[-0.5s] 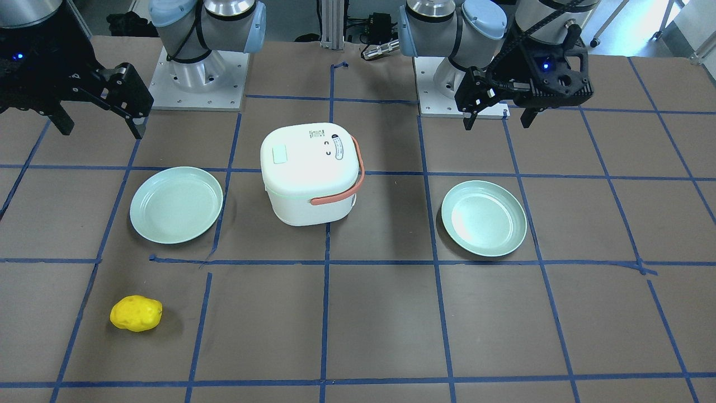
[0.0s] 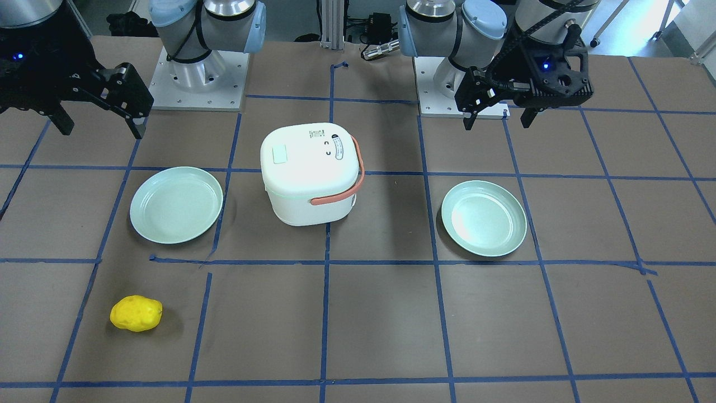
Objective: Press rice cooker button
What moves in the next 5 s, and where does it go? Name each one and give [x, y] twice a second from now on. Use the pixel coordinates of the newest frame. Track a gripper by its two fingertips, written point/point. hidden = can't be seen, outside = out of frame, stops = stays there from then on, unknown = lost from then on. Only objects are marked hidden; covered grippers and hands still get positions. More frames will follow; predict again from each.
robot's right gripper: [139, 135]/[72, 130] [139, 135]/[73, 130] [140, 135]/[73, 130] [140, 135]/[74, 130] [154, 137]/[94, 133] [220, 142]/[202, 140] [259, 163]/[259, 163] [271, 165]/[271, 165] [276, 162]/[276, 162] [277, 161]/[275, 161] [279, 158]/[260, 157]

